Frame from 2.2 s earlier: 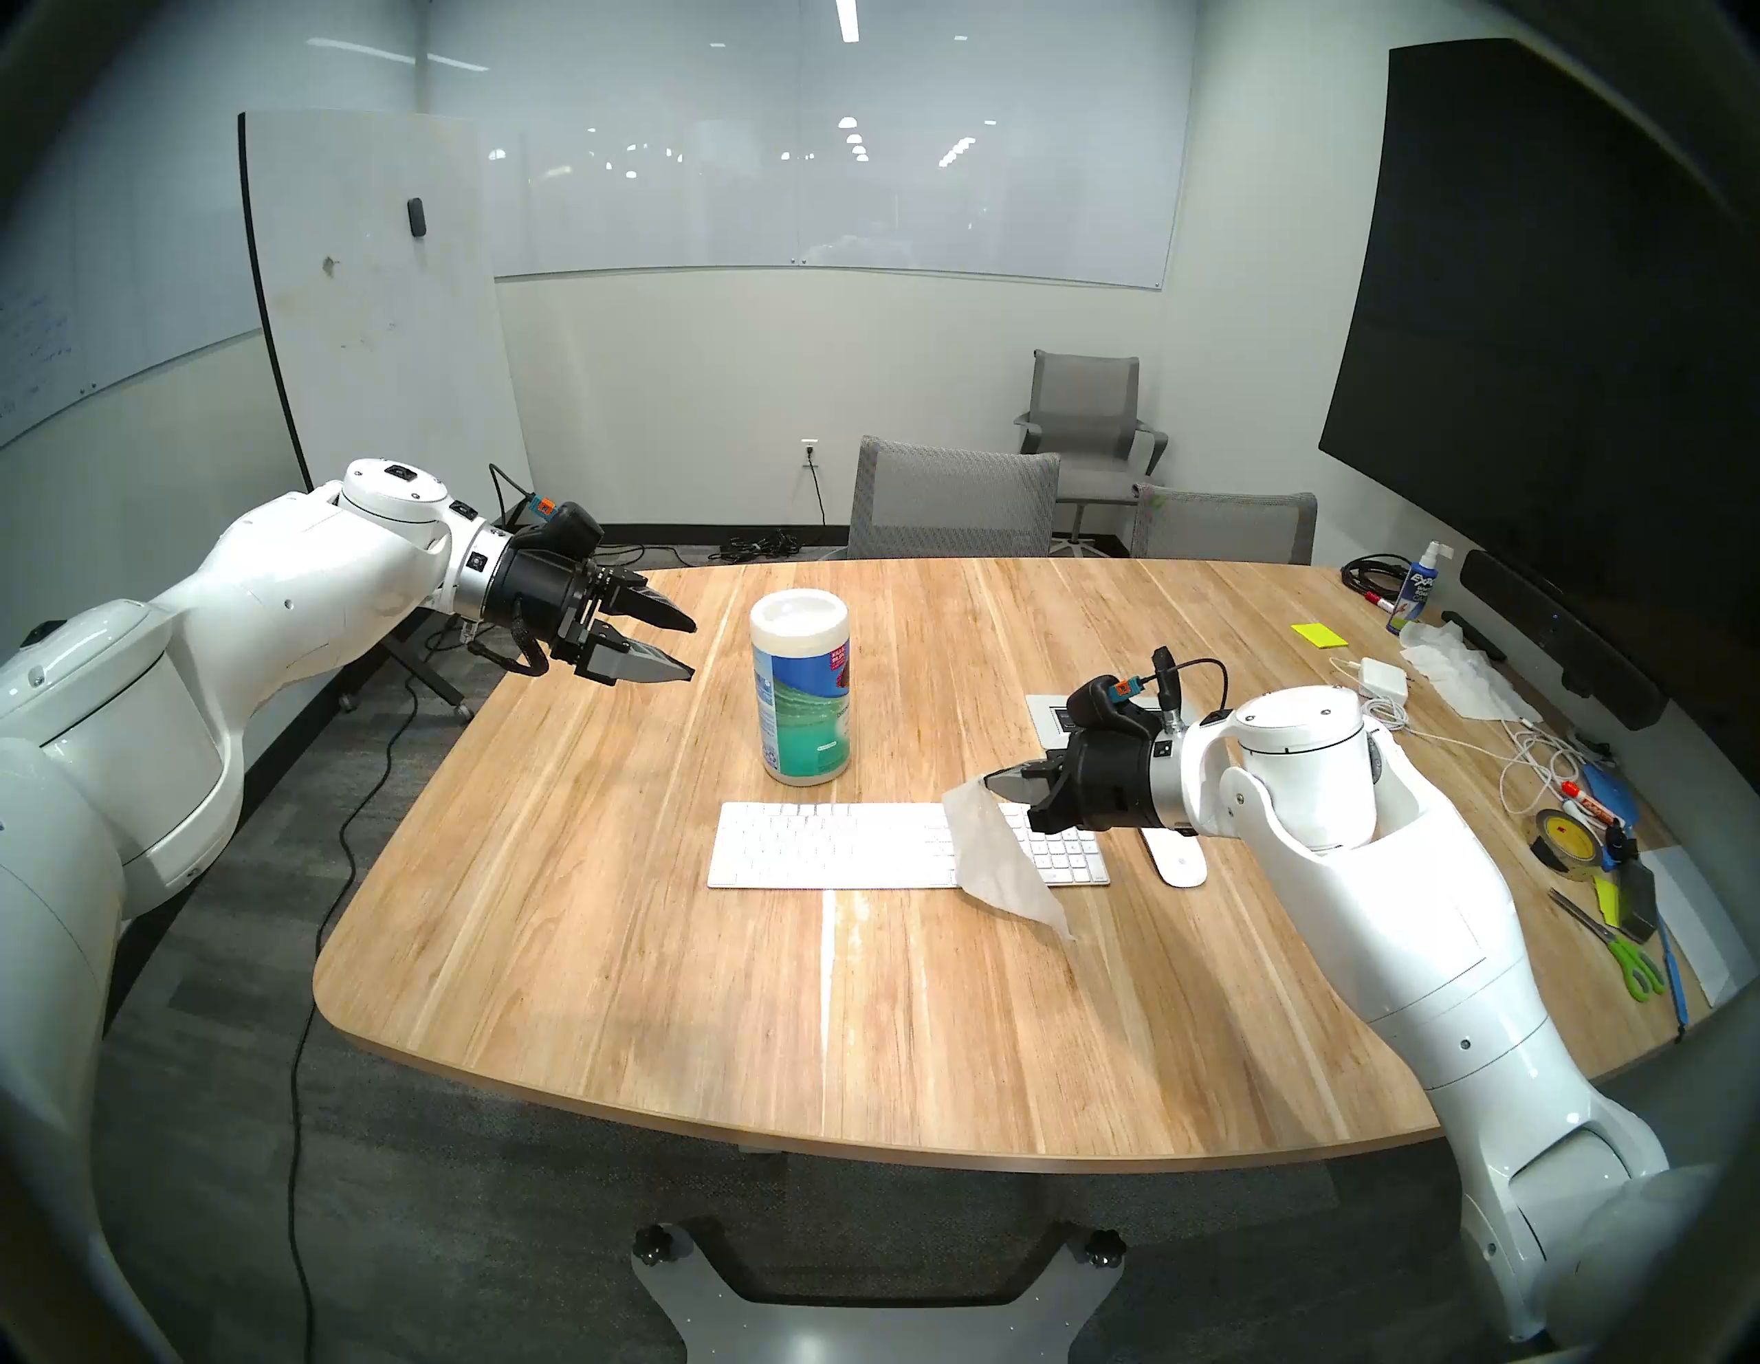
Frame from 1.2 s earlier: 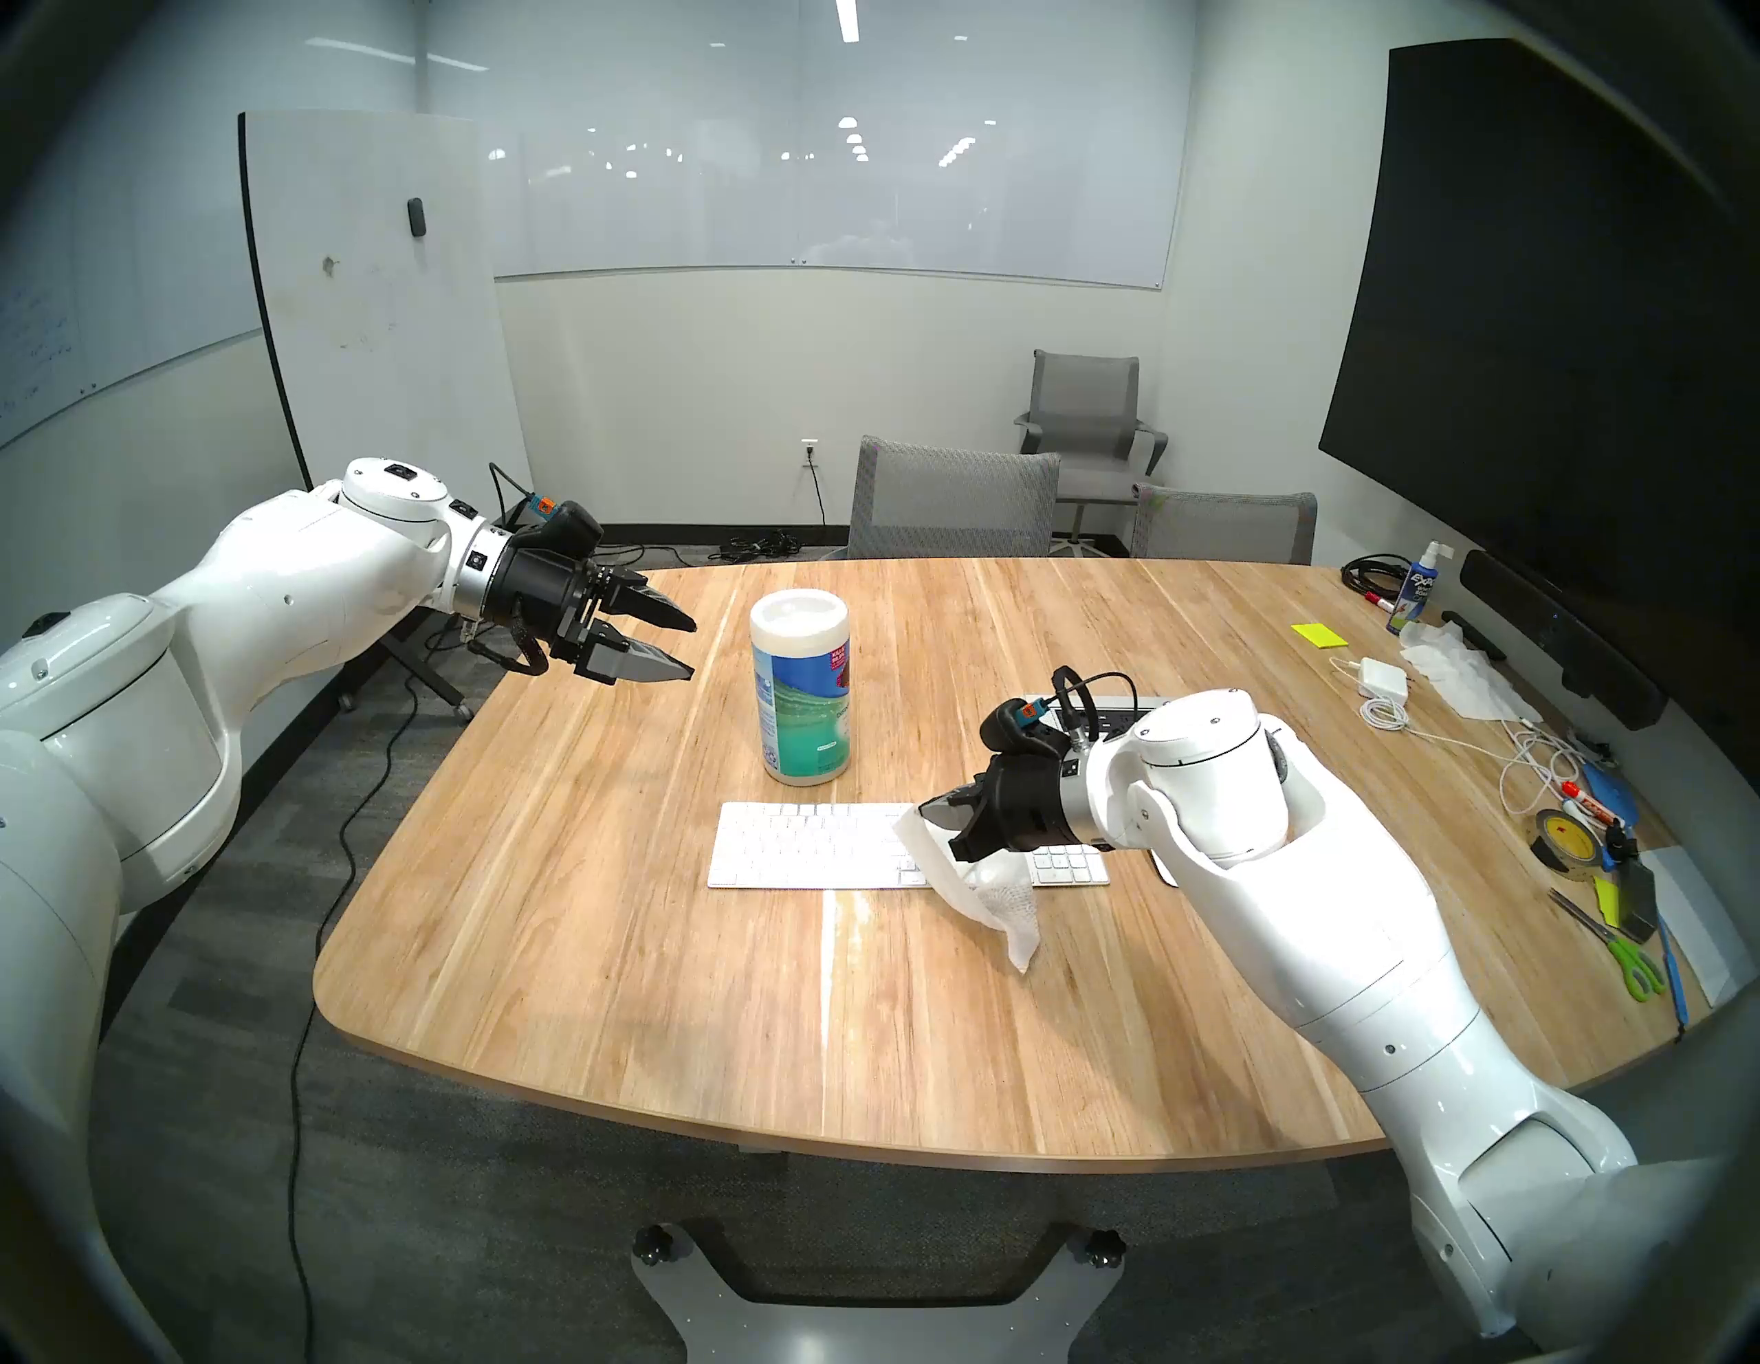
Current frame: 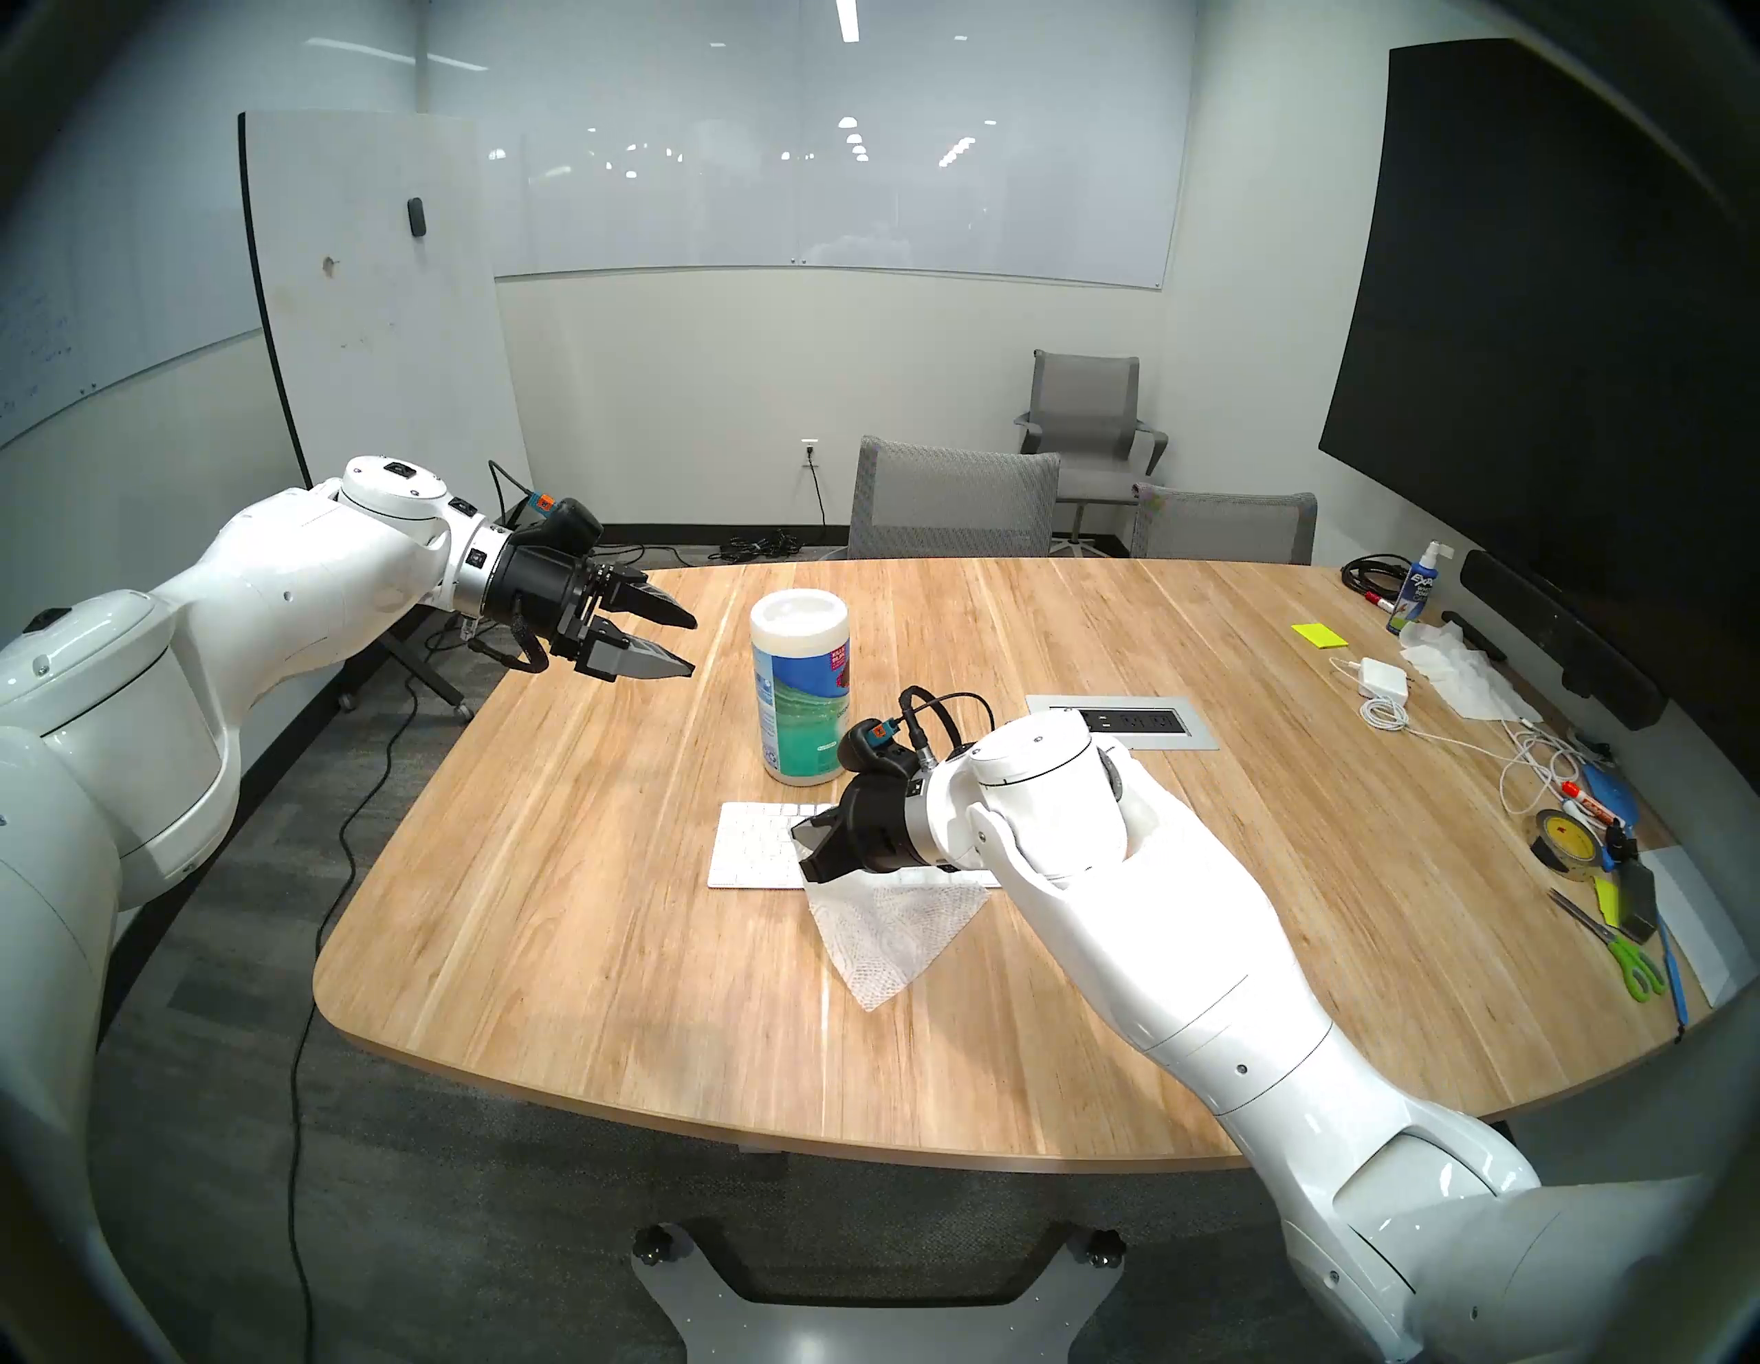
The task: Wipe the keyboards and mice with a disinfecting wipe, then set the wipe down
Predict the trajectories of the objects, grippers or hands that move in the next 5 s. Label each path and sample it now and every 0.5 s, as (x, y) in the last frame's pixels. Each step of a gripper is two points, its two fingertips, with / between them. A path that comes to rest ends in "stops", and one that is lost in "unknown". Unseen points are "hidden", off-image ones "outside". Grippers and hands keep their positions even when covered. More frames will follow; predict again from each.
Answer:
white disinfecting wipe: (888, 910) (861, 910) (831, 908) (810, 903) (807, 900) (804, 897) (795, 892) stops
robot's right gripper: (799, 833)/(798, 834) (773, 842)/(770, 843) (753, 833)/(751, 834) (728, 825)/(726, 826) (733, 837)/(731, 839) (738, 839)/(736, 840) (732, 818)/(730, 819) (723, 809)/(721, 810) (705, 814)/(702, 814) (719, 836)/(717, 837) (752, 824)/(750, 825)

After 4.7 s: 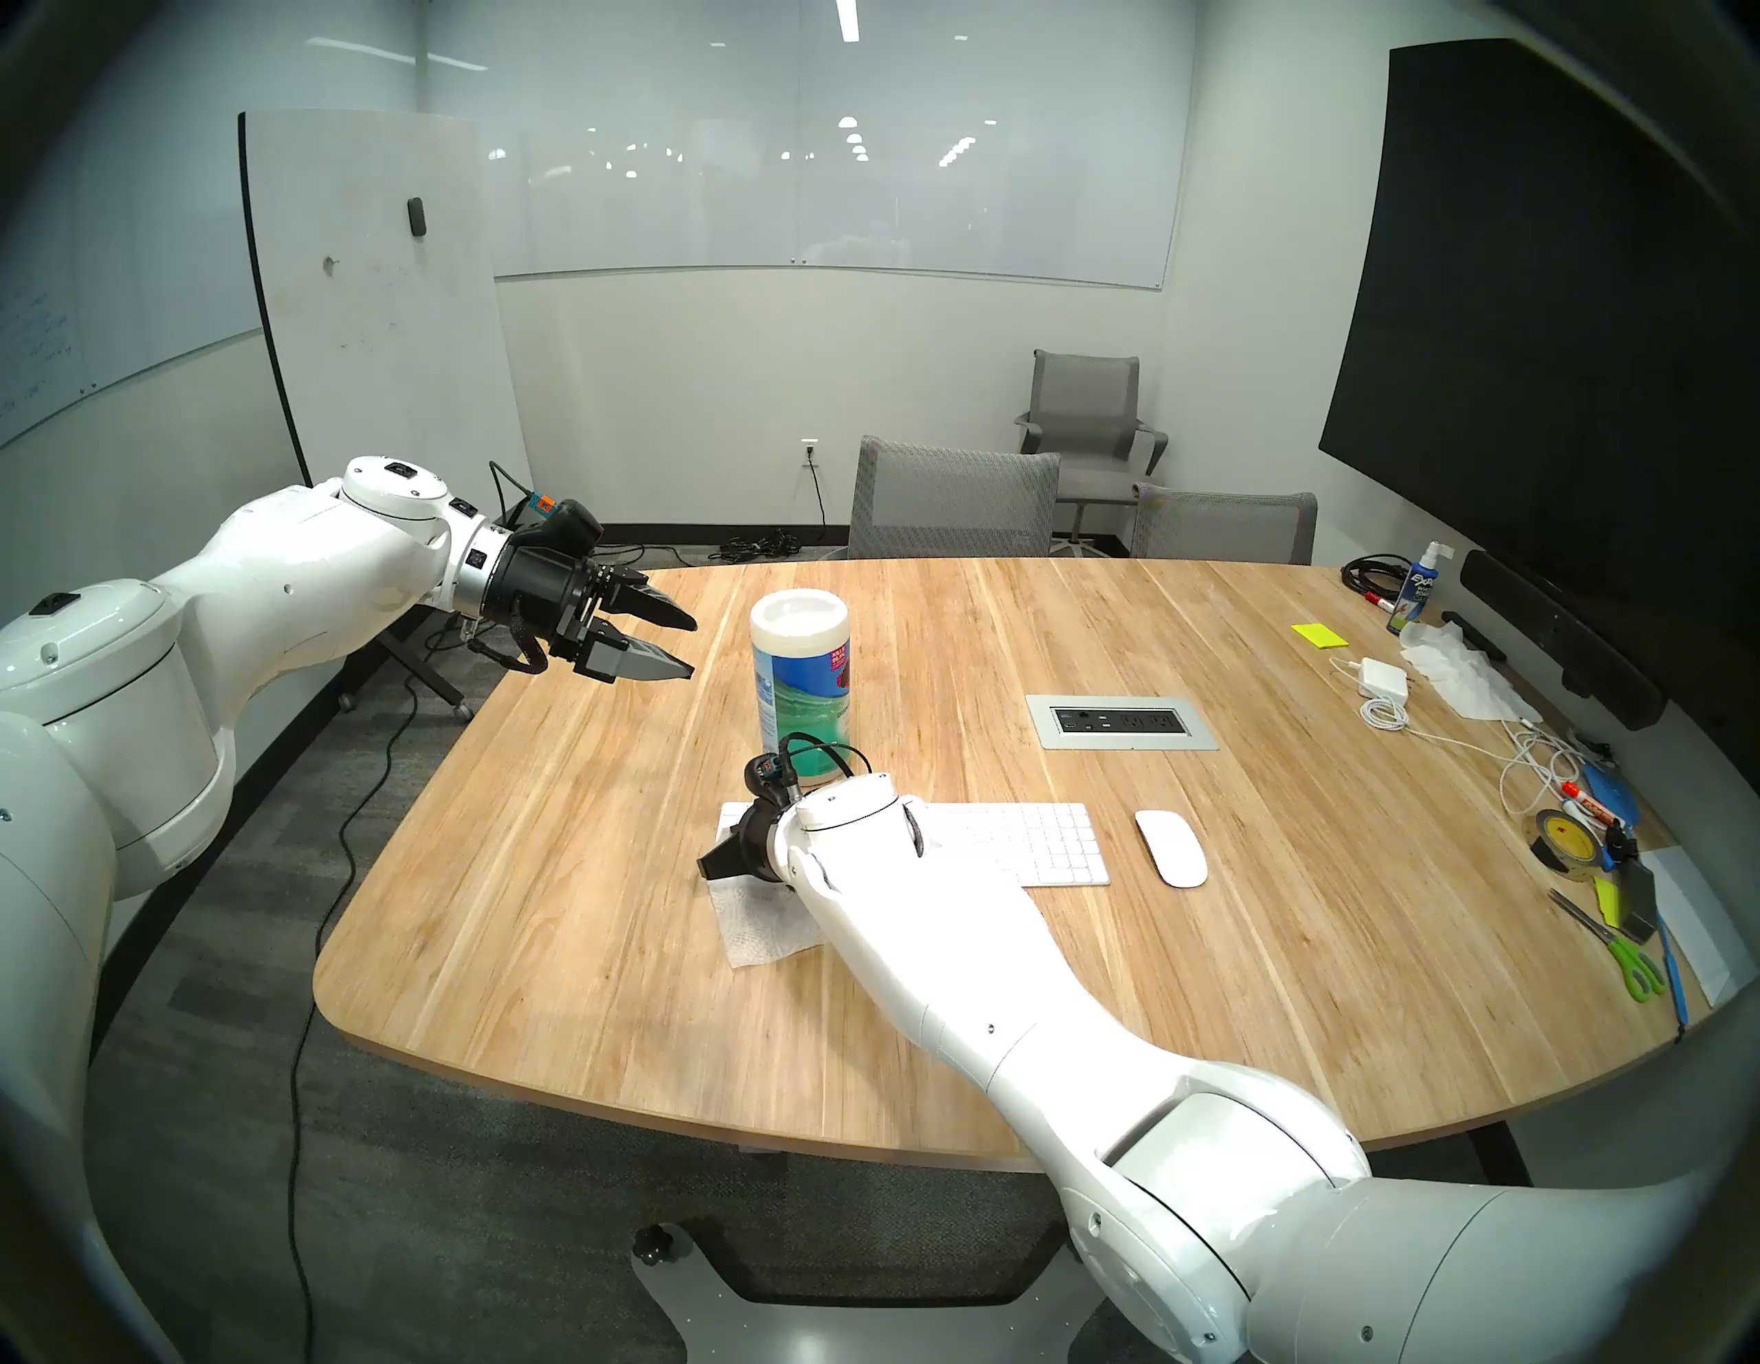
white disinfecting wipe: (784, 891) (792, 881) (810, 870) stops
robot's right gripper: (733, 836)/(731, 837) (765, 815)/(763, 816) (796, 795)/(794, 795) (853, 781)/(850, 782) (857, 812)/(855, 813) (850, 826)/(848, 827) (844, 836)/(842, 837) (849, 822)/(841, 827) (871, 802)/(816, 835) (881, 802)/(826, 838) (888, 808)/(833, 843)

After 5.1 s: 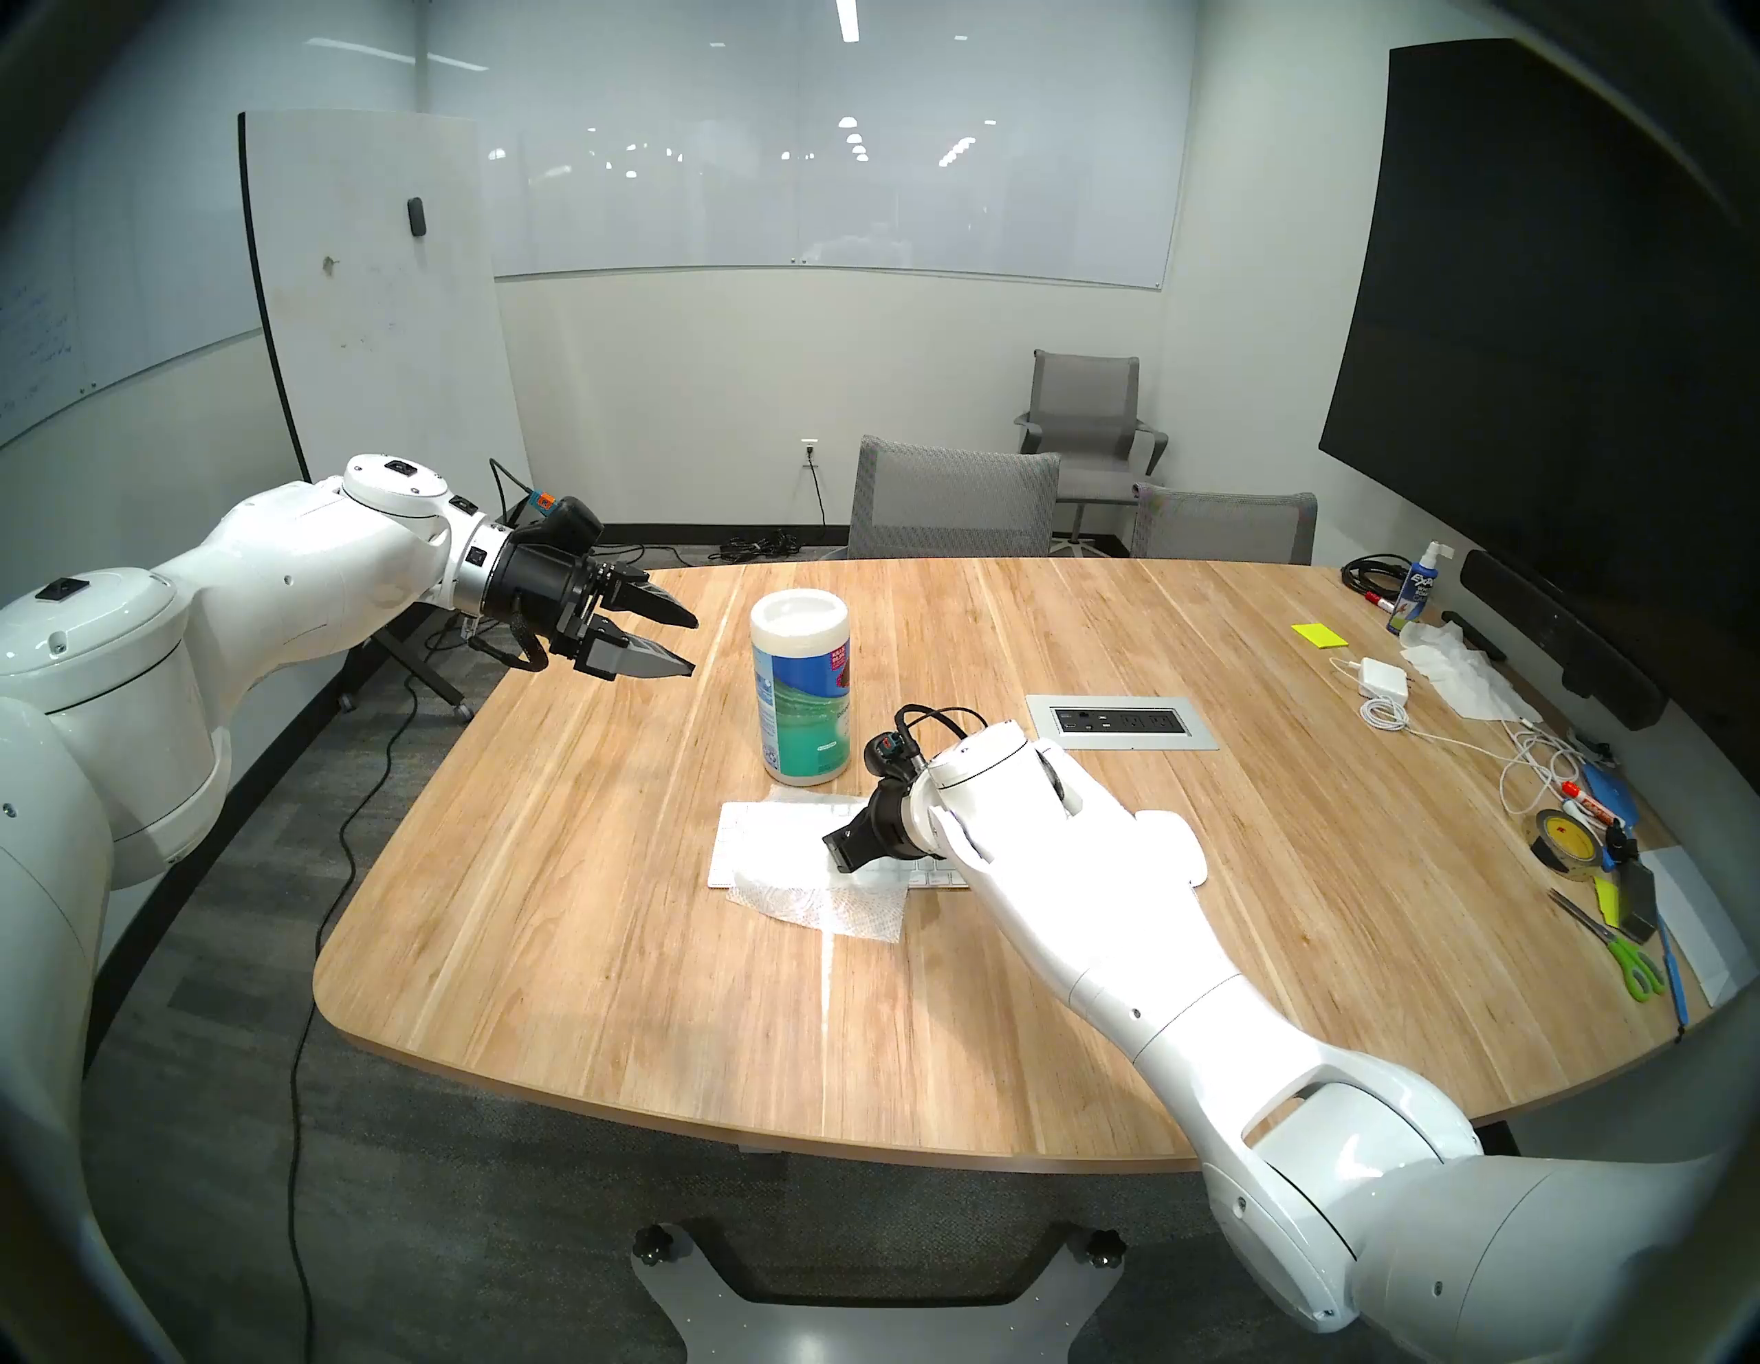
white disinfecting wipe: (822, 869) (822, 869) (822, 869) (822, 869) (828, 866) (835, 862) (841, 858) (862, 851) (891, 844) (922, 839) (950, 838)
robot's right gripper: (888, 809)/(833, 843) (874, 819)/(843, 839) (884, 812)/(829, 847) (885, 813)/(830, 848) (887, 815)/(832, 849) (872, 827)/(850, 840) (871, 827)/(852, 837) (873, 826)/(871, 827) (909, 811)/(907, 812) (932, 809)/(931, 810) (958, 811)/(956, 812)

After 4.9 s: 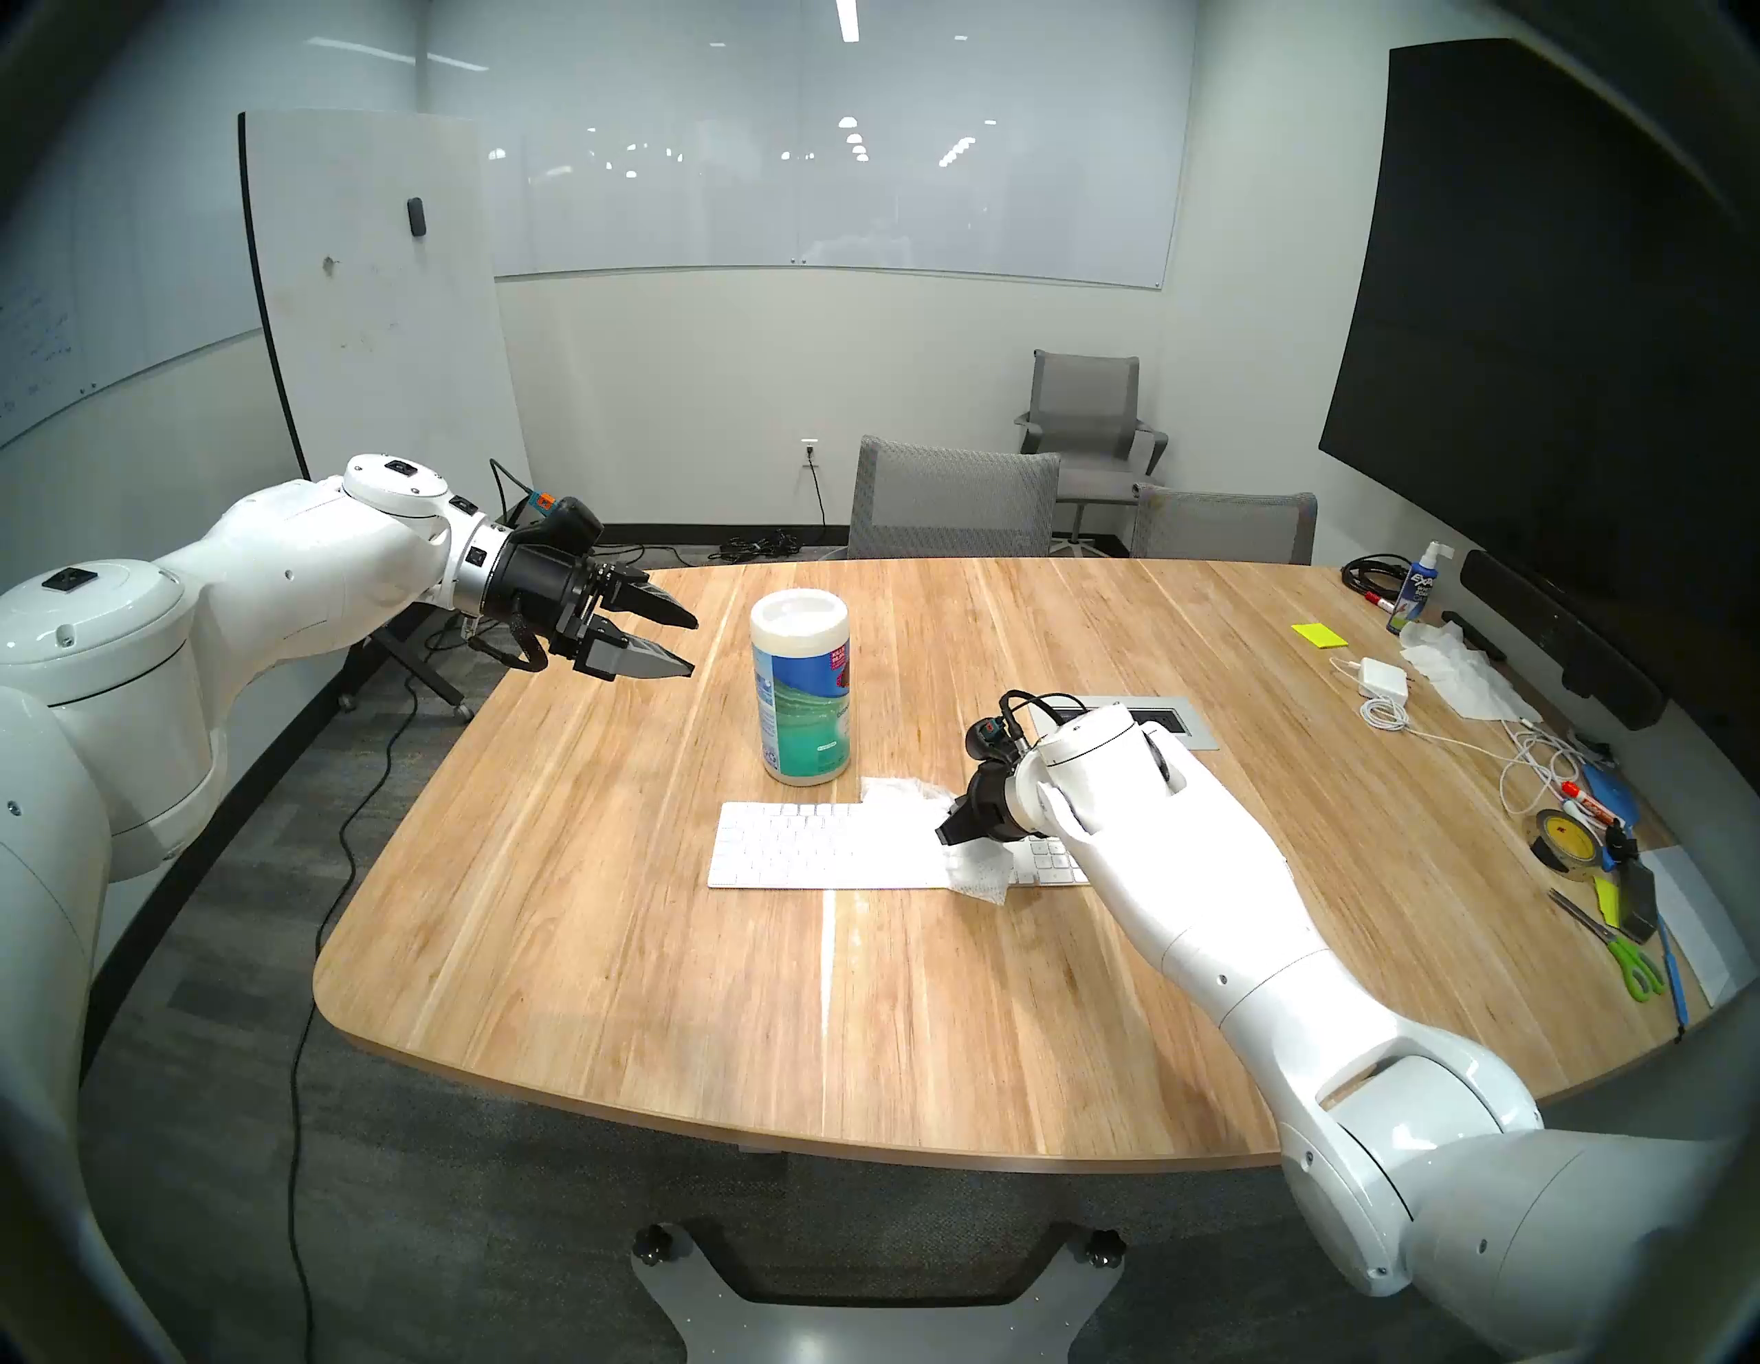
white disinfecting wipe: (946, 839) (965, 836) (993, 834) (1017, 832) (1039, 829) (1060, 827) (1082, 829) (1100, 839) (1112, 848) (1103, 855) (1091, 857)
robot's right gripper: (955, 811)/(952, 812) (976, 812)/(974, 813) (1003, 809)/(1001, 810) (1025, 806)/(1023, 806) (1048, 808)/(1046, 809) (1068, 803)/(1067, 804) (1093, 796)/(1091, 797) (1108, 799)/(1106, 800) (1115, 825)/(1113, 826) (1103, 840)/(1101, 841) (1072, 852)/(1070, 853)

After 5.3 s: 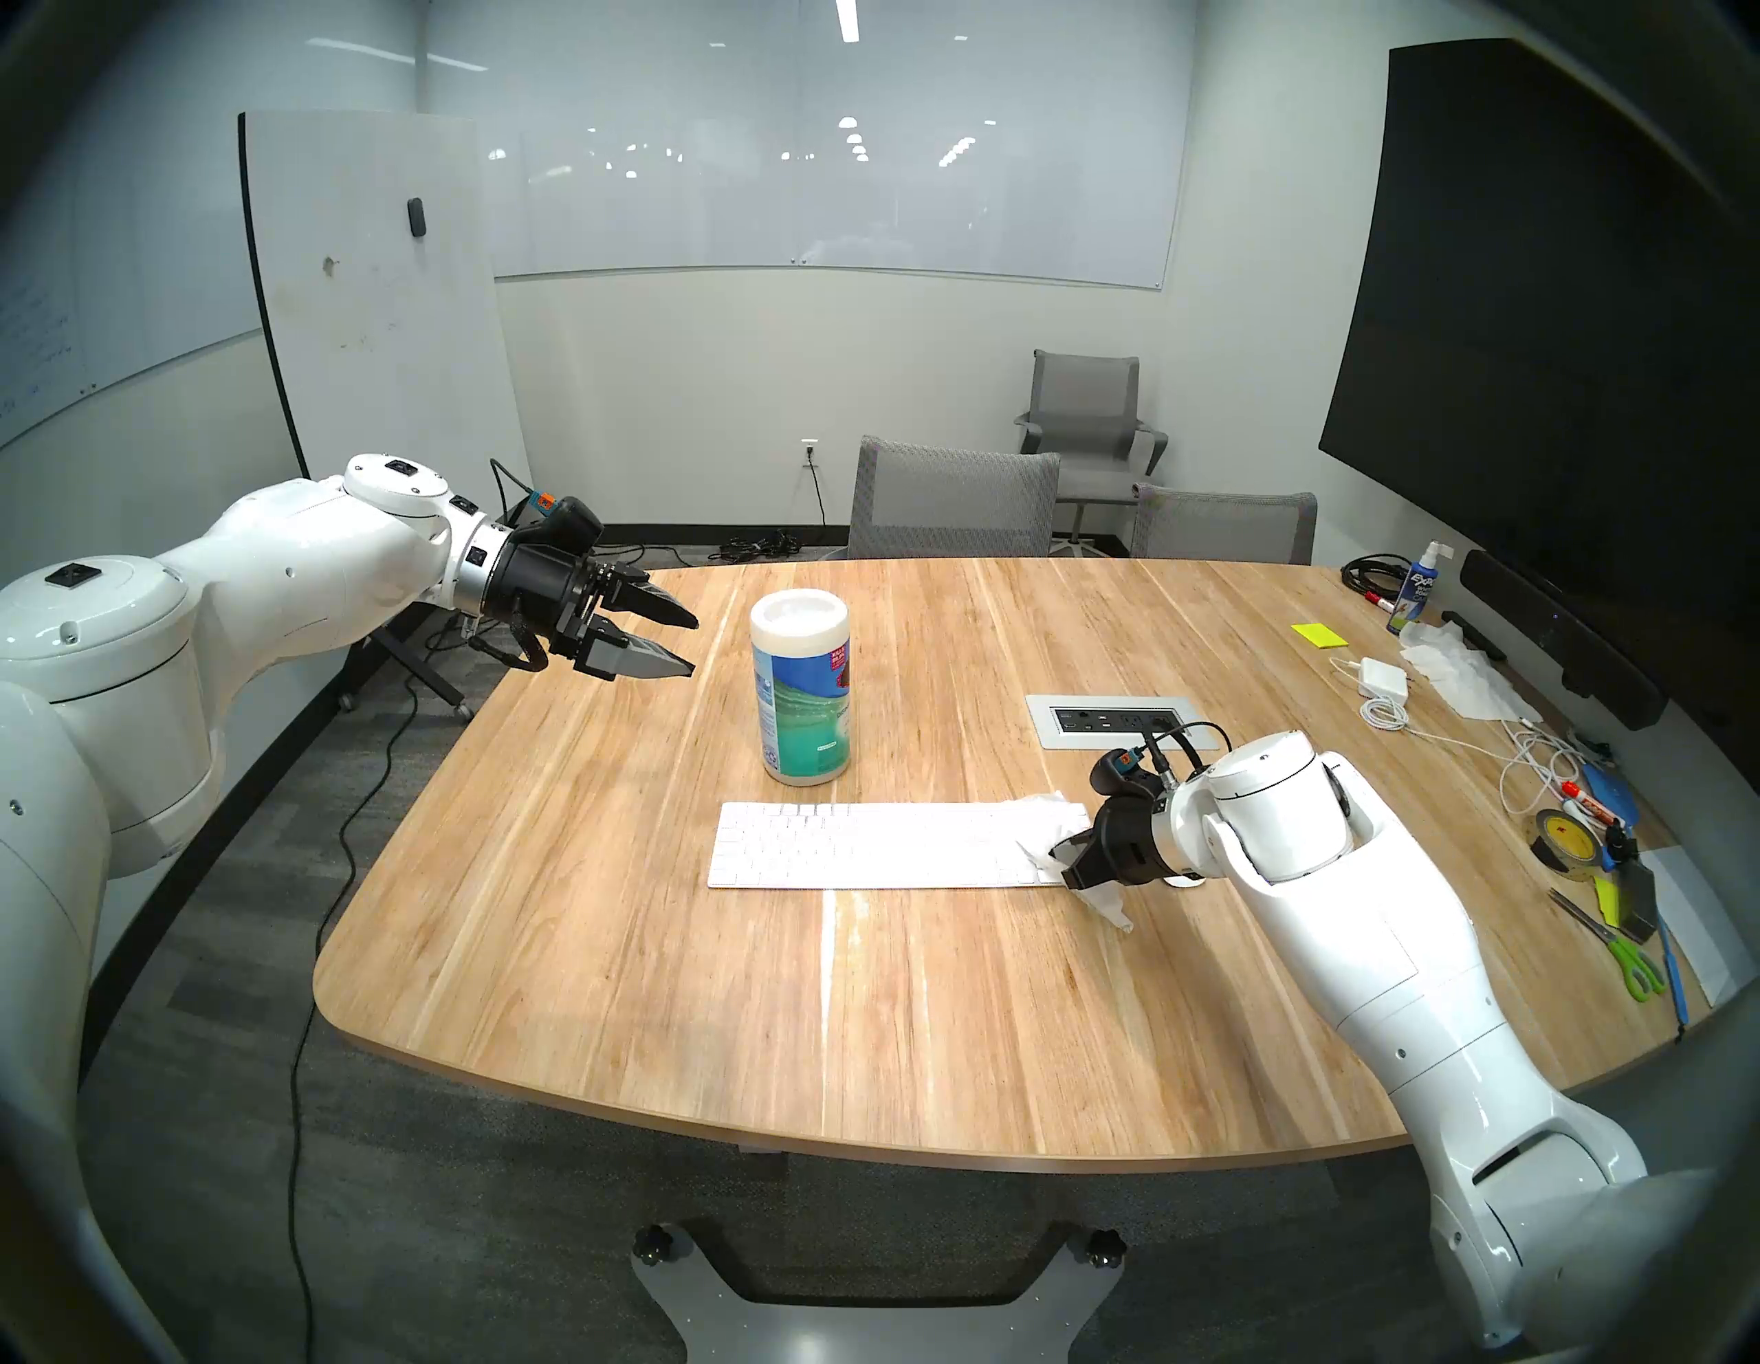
white disinfecting wipe: (1078, 855) (1068, 849) (1069, 852) (1075, 855) (1074, 857) (1065, 867) (1053, 885) (1037, 893) (1019, 892) (988, 898) (966, 896)
robot's right gripper: (1057, 852)/(1056, 853) (1057, 844)/(1056, 845) (1050, 849)/(1048, 850) (1058, 863)/(1057, 865) (1058, 866)/(1056, 867) (1043, 878)/(1041, 880) (1019, 894)/(1018, 895) (997, 892)/(996, 894) (984, 880)/(982, 881) (949, 886)/(947, 887) (926, 868)/(925, 869)

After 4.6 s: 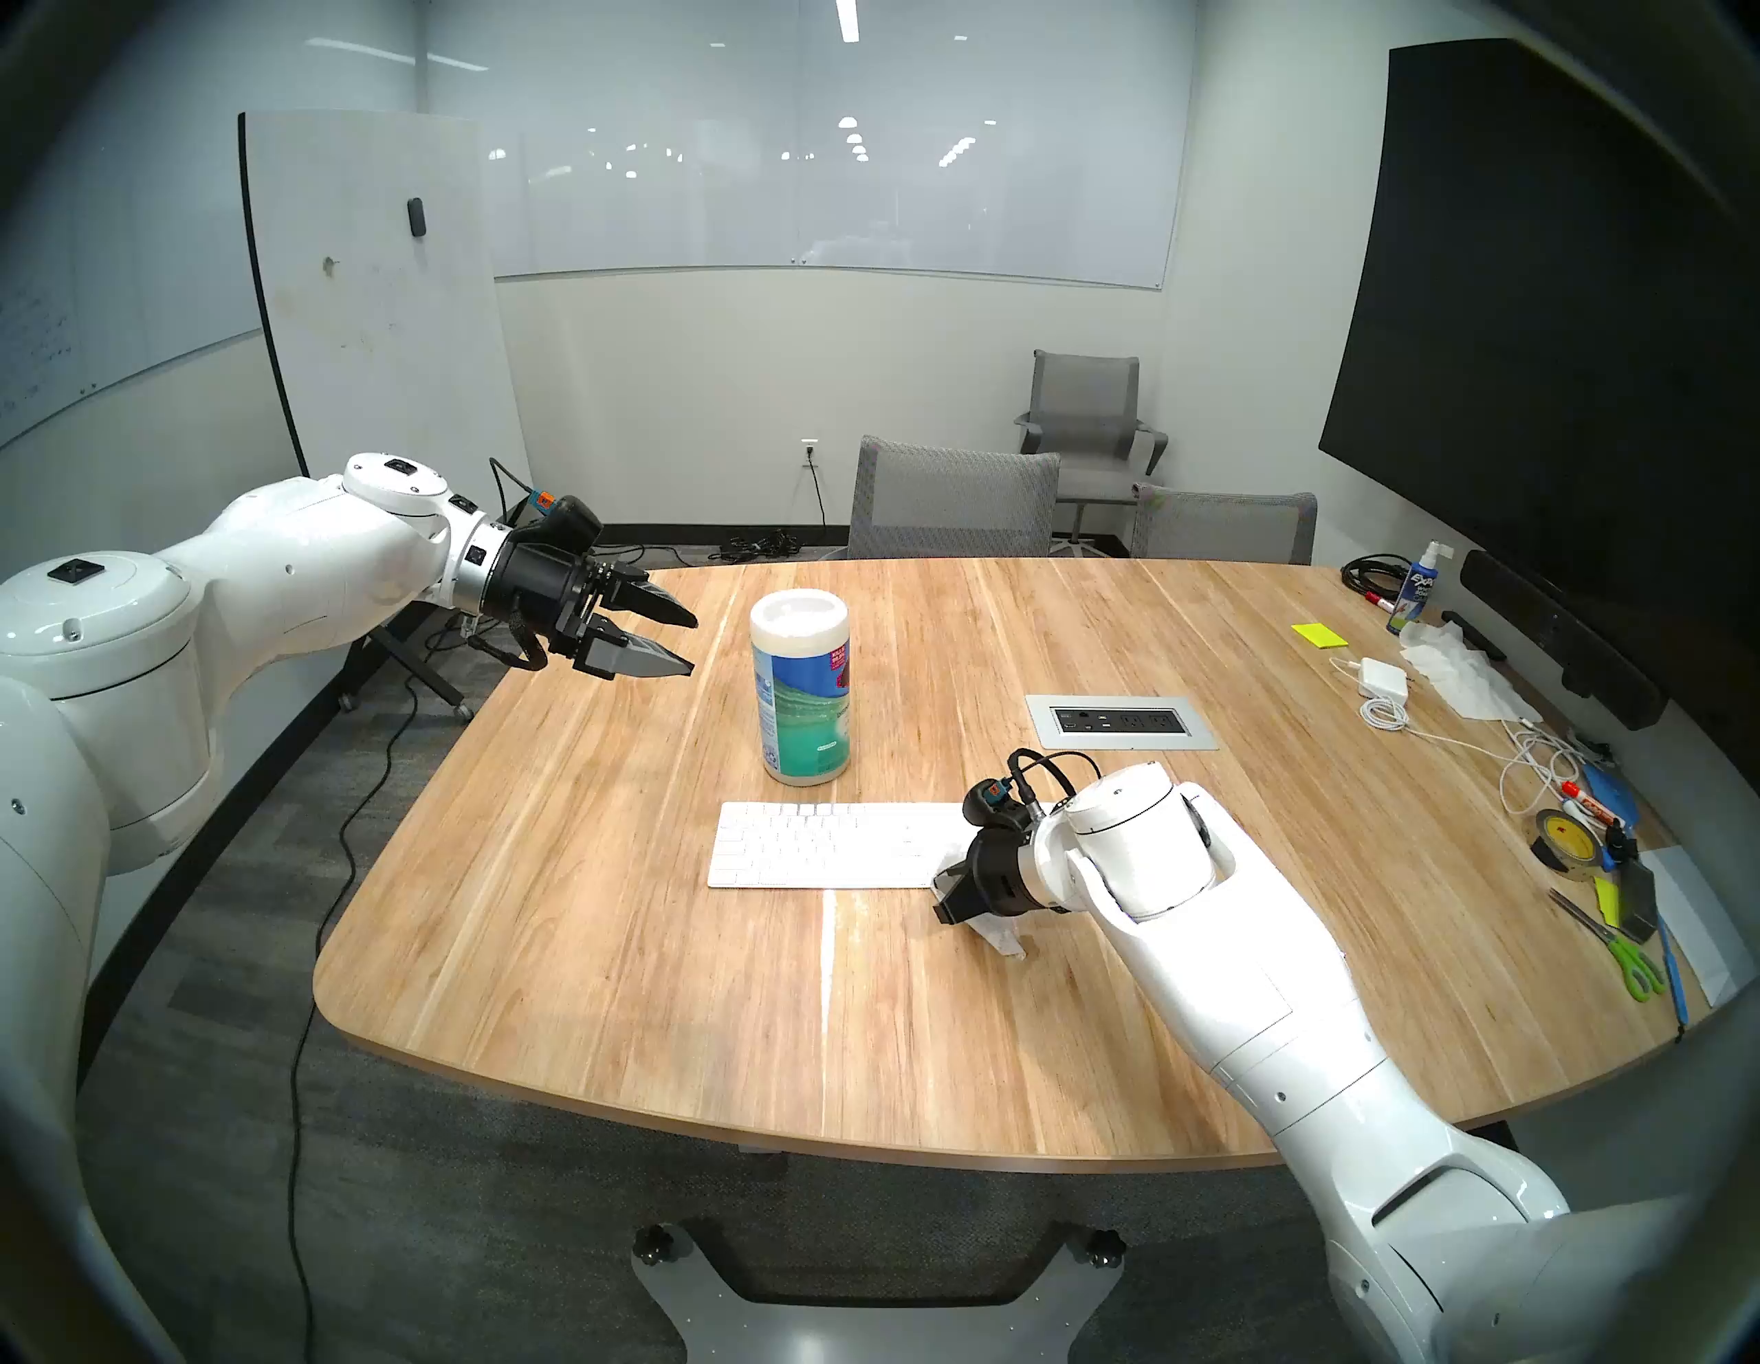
white disinfecting wipe: (982, 899) (962, 895) (943, 890) (922, 889) (900, 891) (878, 893) (856, 895) (834, 898) (812, 901) (797, 903) (792, 905)
robot's right gripper: (942, 882)/(939, 884) (925, 865)/(923, 867) (910, 863)/(908, 865) (886, 866)/(884, 868) (866, 869)/(864, 870) (847, 870)/(844, 872) (817, 876)/(815, 878) (790, 879)/(788, 880) (779, 883)/(776, 885) (764, 881)/(762, 882) (748, 887)/(746, 888)

